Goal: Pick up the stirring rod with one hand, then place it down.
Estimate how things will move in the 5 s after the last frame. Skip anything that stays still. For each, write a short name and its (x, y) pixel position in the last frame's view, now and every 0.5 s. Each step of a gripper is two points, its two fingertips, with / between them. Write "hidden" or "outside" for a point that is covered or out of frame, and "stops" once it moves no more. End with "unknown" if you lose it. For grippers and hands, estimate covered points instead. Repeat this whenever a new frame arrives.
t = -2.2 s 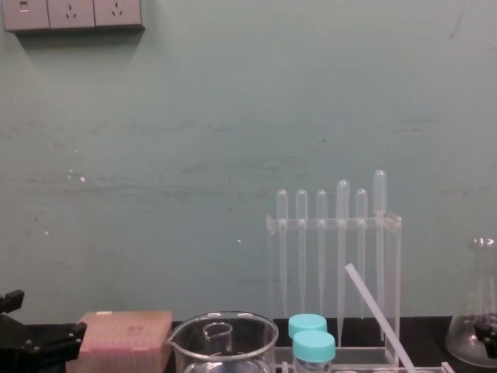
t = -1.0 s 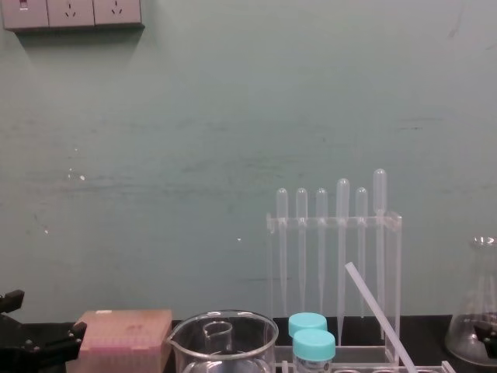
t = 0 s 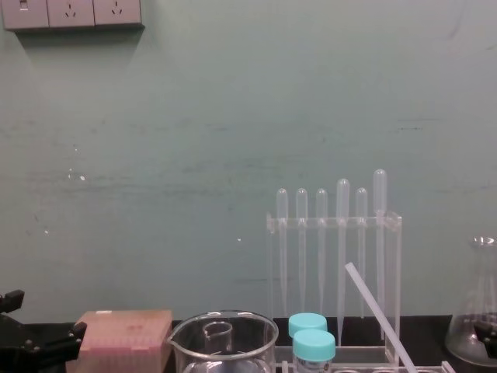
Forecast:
white stirring rod: (402, 356) (402, 356) (402, 356) (402, 356) (402, 356) (402, 356) (402, 355) (402, 355) (408, 329) (419, 286) (429, 243)
right black gripper: (478, 329)/(495, 297) (468, 263)/(495, 223) (385, 282)/(422, 233) (348, 300)/(387, 254) (344, 316)/(379, 282) (344, 324)/(373, 300) (351, 319)/(370, 302) (358, 314)/(368, 305) (370, 282)/(377, 276) (387, 232)/(394, 227) (404, 182)/(412, 178)

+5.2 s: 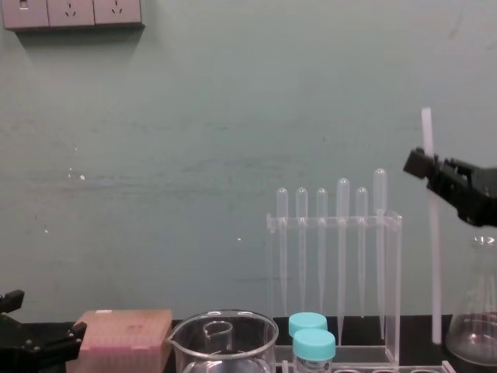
white stirring rod: (433, 226) (437, 234) (438, 237) (438, 236) (438, 236) (438, 236) (438, 236) (438, 236) (437, 240) (430, 260) (421, 287)
right black gripper: (411, 162)/(419, 158) (414, 172)/(421, 168) (414, 175)/(421, 171) (413, 175)/(420, 170) (413, 175)/(420, 170) (413, 175)/(420, 170) (413, 175)/(420, 170) (413, 175)/(420, 170) (411, 179)/(418, 174) (402, 201)/(409, 196) (389, 230)/(396, 225)

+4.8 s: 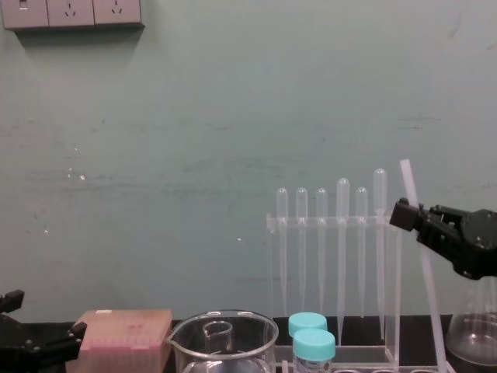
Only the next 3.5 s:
white stirring rod: (426, 272) (414, 309) (407, 334) (407, 337) (405, 345) (403, 354) stops
right black gripper: (396, 214)/(403, 209) (380, 254)/(387, 248) (370, 283)/(377, 278) (369, 285)/(377, 278) (363, 289)/(378, 273) (358, 293)/(379, 268) (398, 255)/(434, 232) (429, 225)/(475, 207)

